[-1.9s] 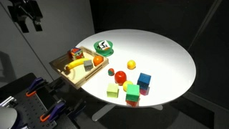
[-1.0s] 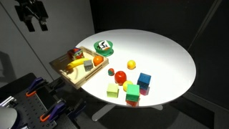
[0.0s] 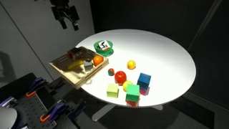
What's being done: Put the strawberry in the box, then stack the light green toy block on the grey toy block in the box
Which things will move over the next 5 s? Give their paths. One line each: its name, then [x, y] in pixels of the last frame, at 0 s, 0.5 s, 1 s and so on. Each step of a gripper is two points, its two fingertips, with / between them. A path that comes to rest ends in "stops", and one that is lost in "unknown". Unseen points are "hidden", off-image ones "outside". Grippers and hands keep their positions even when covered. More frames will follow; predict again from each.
gripper: [76, 31]/[66, 29] [84, 39]/[74, 36] [85, 42]/[75, 39] [85, 42]/[75, 39] [92, 44]/[82, 39] [103, 49]/[94, 43] [111, 57]/[102, 51] [114, 62]/[105, 55] [114, 66]/[106, 59] stops

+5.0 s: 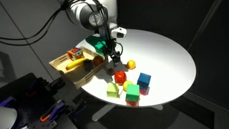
red strawberry: [111, 72] [111, 72] [111, 72] [111, 72] [111, 72] [111, 68] [108, 62] [103, 59] [98, 58] [93, 56] [90, 55]
gripper: [115, 67]/[107, 60] [116, 69]/[107, 62] [115, 73]/[106, 66] [114, 74]/[107, 68] [113, 73]/[109, 70] [113, 70]/[109, 67] [111, 64]/[106, 61] [106, 61]/[101, 58] [101, 59]/[96, 56] [96, 57]/[91, 55] [93, 56]/[88, 54]

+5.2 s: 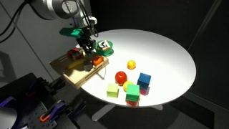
gripper: [92, 55]/[87, 53] [93, 55]/[86, 53] [97, 56]/[88, 53] [101, 61]/[93, 56] [104, 65]/[97, 59] [107, 71]/[101, 63] [108, 78]/[102, 68] [108, 85]/[105, 73] [109, 92]/[107, 79] [112, 96]/[111, 82] [113, 97]/[112, 84]

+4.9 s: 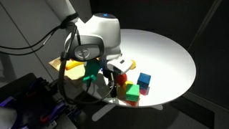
light green toy block: [113, 91] [113, 91] [113, 89] [112, 80] [108, 72] [104, 64] [97, 60] [91, 59] [88, 56] [86, 56] [86, 59]
gripper: [113, 97]/[112, 84] [113, 95]/[112, 87] [113, 91]/[112, 84] [112, 82]/[110, 76] [112, 72]/[108, 67] [106, 64]/[102, 60] [99, 60]/[94, 57] [93, 58]/[88, 56] [91, 56]/[85, 54] [89, 55]/[83, 53] [89, 58]/[83, 56]

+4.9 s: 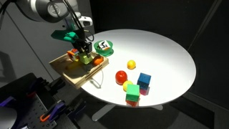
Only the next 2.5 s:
gripper: [89, 57]/[83, 55] [90, 59]/[82, 57] [92, 59]/[82, 56] [93, 54]/[83, 50] [89, 51]/[79, 47] [81, 50]/[70, 46]

